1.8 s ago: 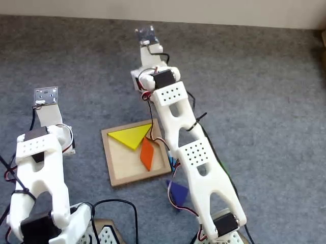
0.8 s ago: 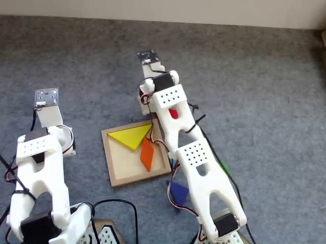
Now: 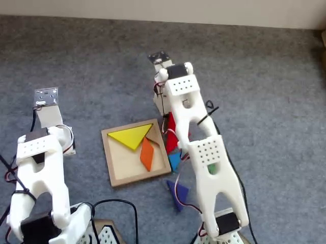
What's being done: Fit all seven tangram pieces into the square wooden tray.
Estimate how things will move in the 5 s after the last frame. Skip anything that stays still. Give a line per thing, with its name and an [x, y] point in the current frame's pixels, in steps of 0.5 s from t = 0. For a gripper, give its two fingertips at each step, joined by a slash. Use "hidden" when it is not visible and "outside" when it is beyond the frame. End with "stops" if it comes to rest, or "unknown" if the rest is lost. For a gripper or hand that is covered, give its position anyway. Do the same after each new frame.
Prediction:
red large triangle: [176, 134] [188, 174] [192, 177] [193, 178] [193, 178] [193, 178] [193, 178] [193, 178] [193, 178] [195, 171] [198, 161]
light blue small triangle: [175, 160] [193, 190] [194, 197] stops
dark blue triangle: [178, 194] [178, 202] stops
left gripper: [62, 147]/[55, 148] [62, 147]/[55, 148] [65, 157]/[58, 158] [68, 172]/[61, 173] [70, 184]/[63, 185] [72, 191]/[65, 192] stops
right gripper: [171, 122]/[178, 119] [190, 154]/[197, 151] [205, 163]/[213, 160] [202, 166]/[211, 165] [192, 176]/[203, 176] [189, 179]/[201, 179] [187, 179]/[201, 180] [191, 176]/[204, 177] [192, 182]/[205, 182] [196, 182]/[209, 182] [200, 173]/[212, 173]

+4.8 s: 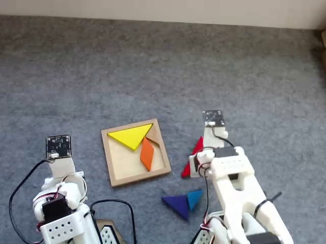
red large triangle: [198, 161] [198, 161] [199, 162] [200, 162] [201, 161] [200, 160] [200, 160] [200, 157] [200, 156] stops
right gripper: [202, 175]/[214, 175] [196, 169]/[209, 170] [191, 162]/[203, 165] [192, 163]/[206, 166] [192, 164]/[207, 167] [192, 164]/[208, 166] [192, 164]/[208, 166] [193, 161]/[208, 161] [193, 160]/[208, 159] [192, 156]/[206, 154] [193, 155]/[207, 153]

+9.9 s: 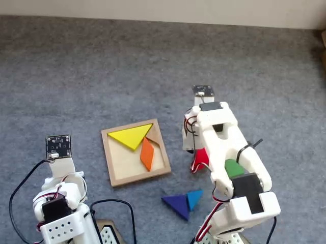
red large triangle: [205, 156] [205, 157] [205, 156] [204, 156] [201, 154] [200, 154] [199, 153] [198, 152] [197, 151] [194, 151] [192, 151]
right gripper: [193, 153]/[209, 152] [193, 158]/[209, 157] [193, 158]/[210, 157] [194, 158]/[210, 157] [179, 153]/[195, 150] [185, 157]/[202, 156] [184, 161]/[200, 160] [184, 157]/[199, 155] [184, 150]/[200, 148] [183, 151]/[198, 149] [183, 145]/[199, 144]

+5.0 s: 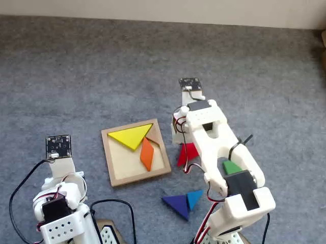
red large triangle: [192, 151] [192, 151] [194, 151] [192, 156] [189, 167] [189, 168] [193, 173] [194, 176] [197, 177] [192, 166] [170, 152]
right gripper: [183, 145]/[199, 144] [182, 150]/[199, 148] [183, 153]/[200, 151] [188, 151]/[203, 149] [186, 150]/[202, 148] [180, 163]/[196, 162] [184, 163]/[200, 162] [185, 170]/[201, 169] [190, 175]/[203, 174] [188, 167]/[198, 165] [167, 155]/[177, 152]

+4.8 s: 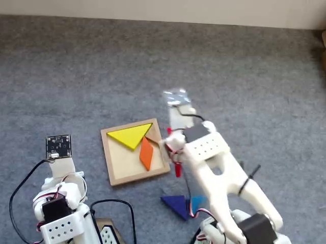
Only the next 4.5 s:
red large triangle: [179, 151] [157, 152] [135, 153] [126, 153] [126, 152] [119, 154] stops
orange parallelogram: [146, 154] [146, 154] [146, 154] [146, 154] [145, 155] [135, 162] [134, 164] [136, 166] hidden hidden
right gripper: [176, 155]/[186, 152] [154, 154]/[164, 150] [133, 152]/[142, 148] [131, 154]/[139, 150] [142, 158]/[149, 153] [135, 169]/[143, 164] [139, 163]/[146, 159] [133, 163]/[140, 158] [130, 170]/[137, 164] [128, 172]/[134, 166]

